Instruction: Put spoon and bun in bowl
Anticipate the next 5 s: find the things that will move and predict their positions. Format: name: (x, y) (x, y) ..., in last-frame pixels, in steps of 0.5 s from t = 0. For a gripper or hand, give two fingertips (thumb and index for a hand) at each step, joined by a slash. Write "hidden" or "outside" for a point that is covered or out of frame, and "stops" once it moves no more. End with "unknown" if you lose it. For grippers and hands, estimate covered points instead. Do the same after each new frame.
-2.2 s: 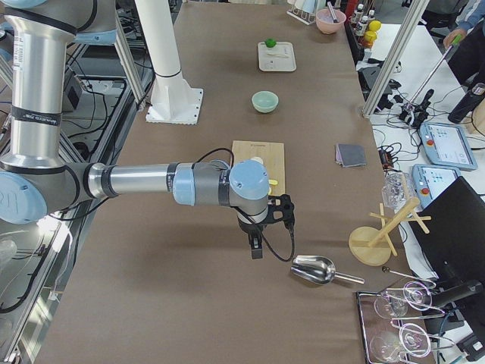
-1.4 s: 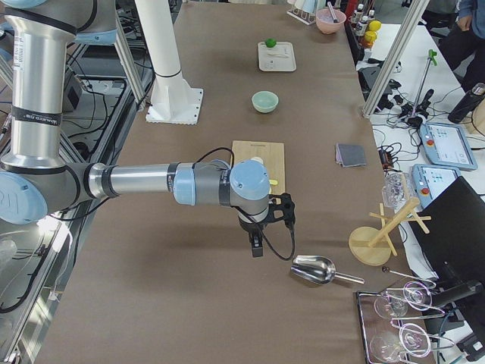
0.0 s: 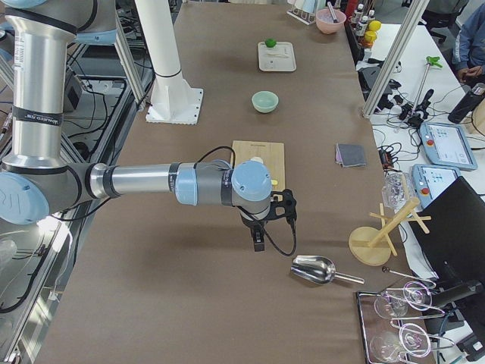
white bun: (256, 162) (256, 162) (256, 162) (256, 162) (256, 162) (256, 162) (256, 161) (257, 151) (264, 119) (268, 98) (269, 100)
hand on the left: (467, 73)/(464, 81) (472, 65)/(469, 72) (478, 58)/(474, 63) (481, 53)/(477, 57) (476, 57)/(472, 62) (471, 60)/(467, 67) (473, 46)/(471, 50) (481, 17)/(483, 14) outside outside outside
hand on the right: (470, 69)/(465, 74) (473, 65)/(468, 69) (475, 61)/(471, 65) (476, 59)/(472, 62) (469, 64)/(465, 68) (463, 70)/(458, 73) (460, 75)/(455, 78) (462, 78)/(458, 82) outside outside outside
robot's left gripper: outside outside outside (283, 3)/(281, 9) (285, 17)/(283, 24) (285, 23)/(284, 29) (285, 23)/(283, 30) (285, 24)/(283, 30) (283, 27)/(281, 34) (283, 29)/(281, 36) (281, 33)/(279, 40)
robot's right gripper: (255, 215)/(259, 243) (254, 212)/(258, 239) (264, 184)/(267, 209) (269, 151)/(271, 170) (261, 148)/(263, 165) (256, 151)/(258, 164) (255, 154)/(256, 165) (256, 148)/(256, 151) (263, 111)/(263, 113) (270, 90)/(269, 91) (268, 83)/(267, 91)

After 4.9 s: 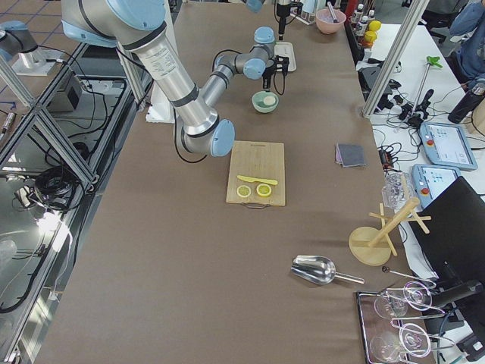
white spoon: (277, 54) hidden hidden hidden hidden hidden hidden hidden (264, 89) hidden hidden
hand on the left: outside outside outside outside (462, 72)/(456, 77) outside outside outside (467, 85)/(466, 90) stops
robot's left gripper: (281, 32)/(280, 39) (280, 35)/(278, 43) (282, 42)/(280, 49) (280, 46)/(279, 50) (279, 48)/(278, 52) (279, 50)/(278, 51) (282, 51)/(282, 52) (275, 72)/(275, 73) (269, 88)/(269, 88) (271, 93)/(271, 93) (274, 89)/(271, 95)
robot's right gripper: (268, 85)/(267, 90) (275, 86)/(272, 102) (281, 104)/(279, 121) (280, 109)/(278, 126) (281, 109)/(278, 127) (285, 108)/(282, 126) (289, 111)/(286, 130) (291, 132)/(290, 153) (289, 145)/(289, 166) (288, 148)/(288, 169) (285, 150)/(284, 171)

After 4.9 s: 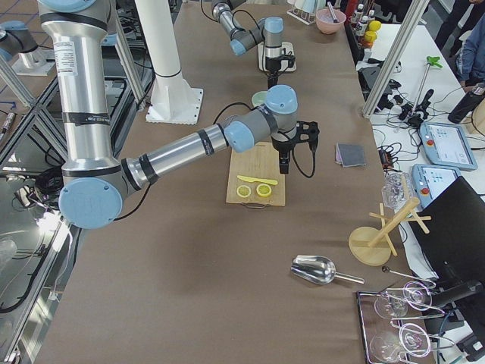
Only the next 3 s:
hand on the left: (466, 86)/(466, 91) (466, 85)/(467, 90) (466, 84)/(466, 89) (466, 82)/(464, 87) (465, 80)/(462, 84) (456, 64)/(450, 66) (448, 49)/(439, 49)
robot's left gripper: (274, 91)/(271, 95) (280, 75)/(277, 83) (287, 32)/(283, 41) outside/(279, 3) outside stops
robot's right gripper: (286, 149)/(285, 171) (279, 162)/(280, 185) (273, 186)/(277, 209) (274, 193)/(279, 217) (275, 194)/(280, 218) (275, 201)/(279, 226) (274, 203)/(278, 227)

